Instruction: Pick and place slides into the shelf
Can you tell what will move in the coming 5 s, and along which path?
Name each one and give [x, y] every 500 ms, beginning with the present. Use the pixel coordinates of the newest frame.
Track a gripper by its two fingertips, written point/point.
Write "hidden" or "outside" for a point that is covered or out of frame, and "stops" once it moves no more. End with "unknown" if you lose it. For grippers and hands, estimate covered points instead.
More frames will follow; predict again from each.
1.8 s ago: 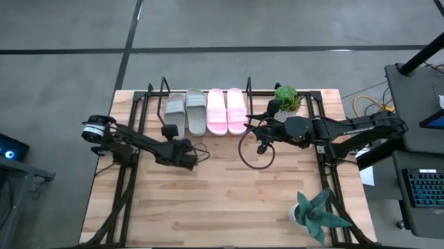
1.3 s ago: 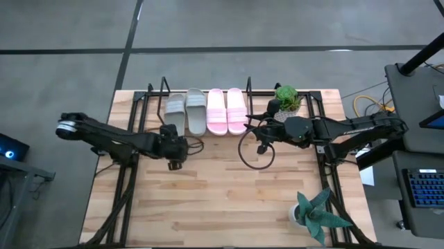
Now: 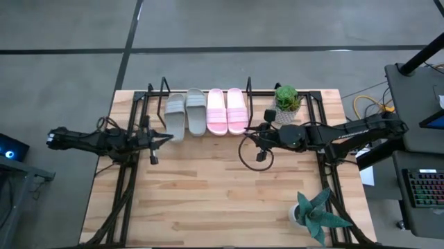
robot's left gripper: [174, 136]/[174, 136] [168, 136]/[168, 136] [173, 145]/[173, 145] [173, 142]/[173, 142] [173, 142]/[173, 142] [172, 143]/[172, 143] [174, 149]/[174, 149] stops
robot's right gripper: [243, 132]/[244, 129] [248, 133]/[249, 130] [255, 137]/[256, 133] [266, 141]/[266, 141] [271, 127]/[271, 127] [283, 135]/[283, 135] [282, 139]/[282, 139] [281, 141]/[281, 140] [281, 148]/[281, 148] stops

